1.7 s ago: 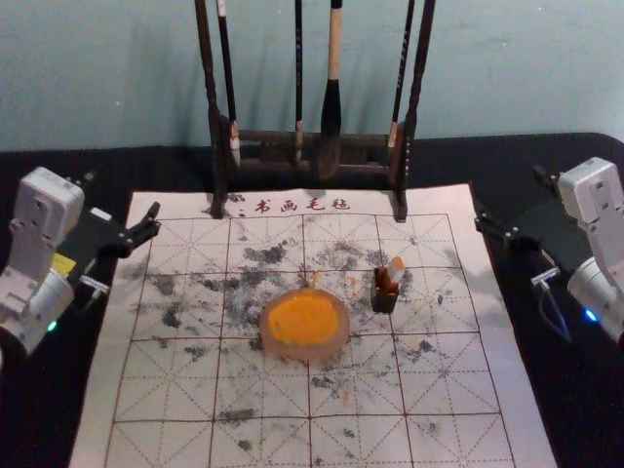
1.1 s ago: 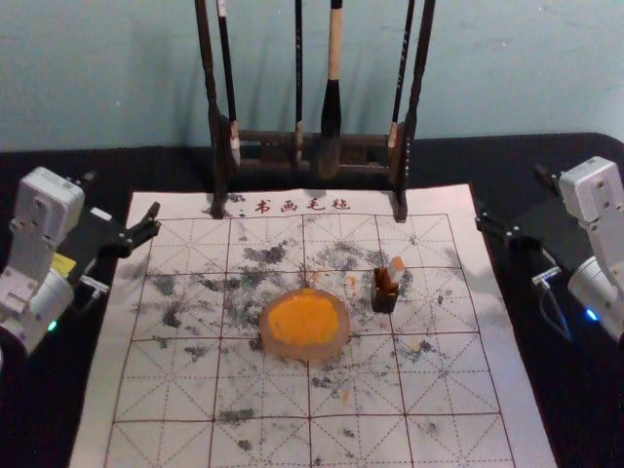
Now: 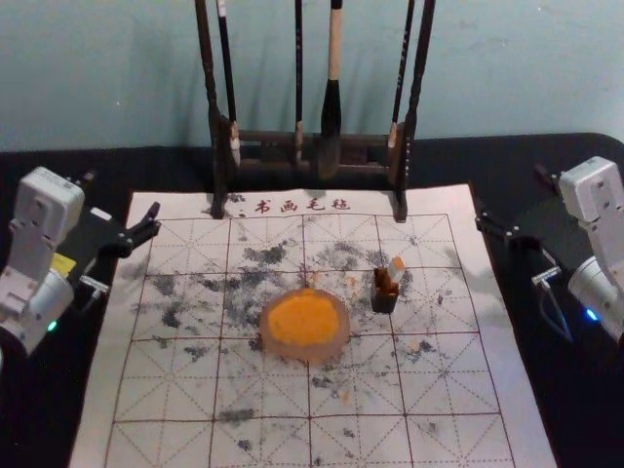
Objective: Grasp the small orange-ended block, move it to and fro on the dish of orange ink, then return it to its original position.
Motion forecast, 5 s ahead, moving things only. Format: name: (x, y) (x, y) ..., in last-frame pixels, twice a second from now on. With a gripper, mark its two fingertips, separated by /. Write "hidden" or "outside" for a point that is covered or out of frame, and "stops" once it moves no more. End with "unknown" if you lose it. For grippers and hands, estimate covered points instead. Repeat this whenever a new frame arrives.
small orange-ended block: (390, 279) (390, 279) (390, 279) (390, 279) (390, 279) (390, 279) (390, 279) (391, 279) (392, 279) (390, 278) (390, 248)
robot's right gripper: (479, 199)/(536, 167) (468, 217)/(524, 187) (399, 289)/(449, 258) (368, 280)/(418, 252) (367, 267)/(418, 243) (360, 269)/(411, 246) (361, 269)/(411, 246) (370, 263)/(400, 249) (384, 259)/(391, 255) (383, 259)/(390, 255) (384, 230)/(391, 227)

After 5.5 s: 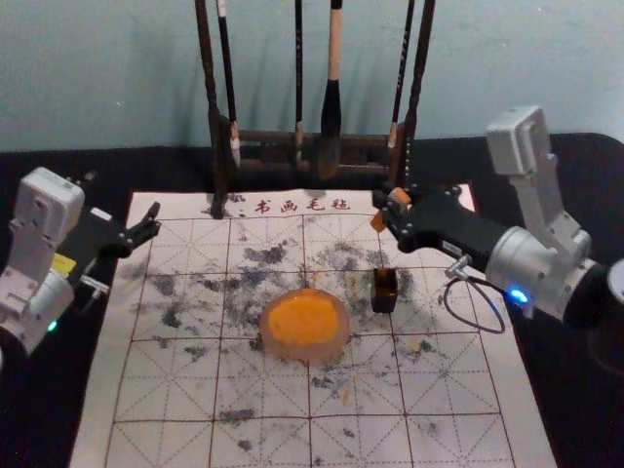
small orange-ended block: (389, 210) (346, 237) (318, 260) (314, 275) (310, 290) (307, 290) (307, 289) (310, 289) (313, 295) (313, 306) (306, 310)
robot's right gripper: (377, 191)/(383, 186) (327, 210)/(331, 204) (296, 254)/(299, 248) (292, 272)/(294, 265) (290, 280)/(292, 273) (288, 278)/(290, 271) (288, 276)/(289, 268) (291, 279)/(293, 271) (294, 285)/(296, 278) (297, 298)/(299, 290) (287, 304)/(288, 296)

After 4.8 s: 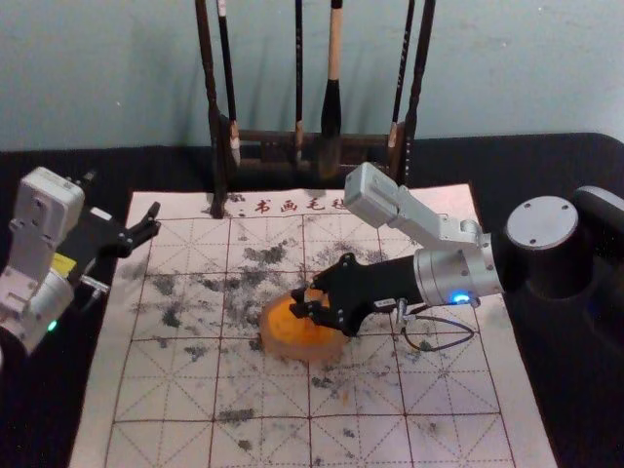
small orange-ended block: (311, 313) (297, 306) (318, 295) (320, 302) (314, 308) (306, 307) (306, 298) (313, 296) (316, 305) (302, 309) (295, 300)
robot's right gripper: (292, 305)/(293, 297) (278, 297)/(279, 289) (300, 286)/(301, 278) (302, 293)/(303, 285) (294, 301)/(295, 293) (281, 298)/(282, 290) (277, 287)/(279, 280) (297, 285)/(298, 277) (299, 298)/(300, 291) (282, 304)/(283, 296) (274, 293)/(275, 285)

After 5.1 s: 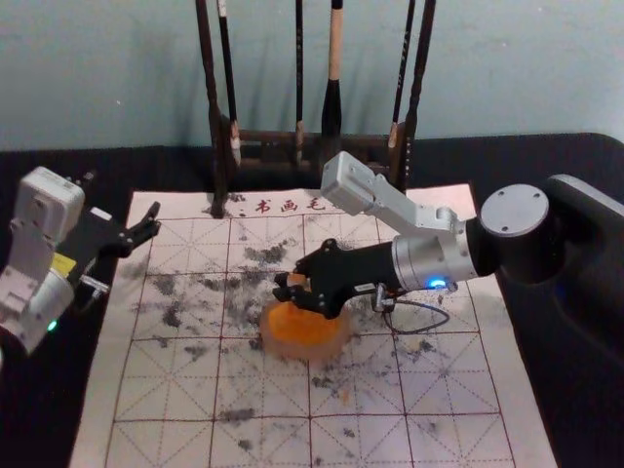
small orange-ended block: (293, 298) (306, 294) (308, 279) (330, 240) (365, 243) (395, 259) (399, 262) (402, 262) (399, 267) (395, 271) (390, 274)
robot's right gripper: (275, 290)/(277, 282) (289, 284)/(291, 277) (290, 268)/(292, 260) (308, 227)/(312, 220) (360, 214)/(365, 208) (383, 240)/(390, 235) (391, 246)/(397, 241) (389, 243)/(395, 239) (386, 248)/(392, 243) (383, 252)/(389, 248) (376, 256)/(382, 251)

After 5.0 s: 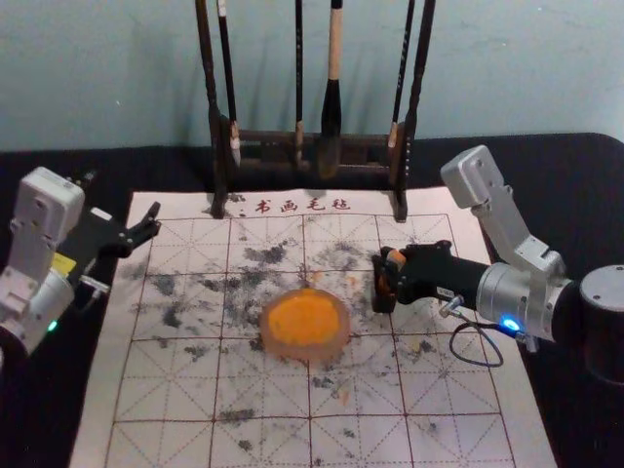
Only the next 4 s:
small orange-ended block: (390, 274) (386, 278) (385, 280) (384, 282) stops
robot's right gripper: (376, 256)/(382, 251) (372, 262)/(377, 257) (370, 264)/(375, 259) (365, 267)/(378, 256) (355, 275)/(386, 246) (352, 263)/(393, 225) (409, 222)/(464, 187) (427, 242)/(483, 210) (425, 240)/(482, 208)

